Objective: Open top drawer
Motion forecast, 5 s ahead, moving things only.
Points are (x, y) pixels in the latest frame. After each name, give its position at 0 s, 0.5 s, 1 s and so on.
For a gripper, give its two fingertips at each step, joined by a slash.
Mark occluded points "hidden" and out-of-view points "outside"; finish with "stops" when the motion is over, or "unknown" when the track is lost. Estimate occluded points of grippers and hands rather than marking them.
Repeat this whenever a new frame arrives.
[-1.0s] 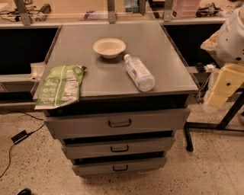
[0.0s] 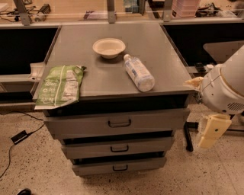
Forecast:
grey drawer with black handle: (117, 122) (117, 122) (117, 122) (117, 122) (117, 122) (117, 122) (117, 122) (117, 122) (117, 122) (117, 126) (118, 132)
robot gripper: (185, 83)/(200, 150) (175, 93)/(193, 155) (165, 103)/(185, 161) (164, 112)/(183, 166) (166, 114)/(184, 168) (165, 115)/(180, 165) (159, 111)/(171, 158) (156, 105)/(167, 149) (154, 104)/(163, 139) (153, 111)/(162, 141) (153, 121)/(164, 148)

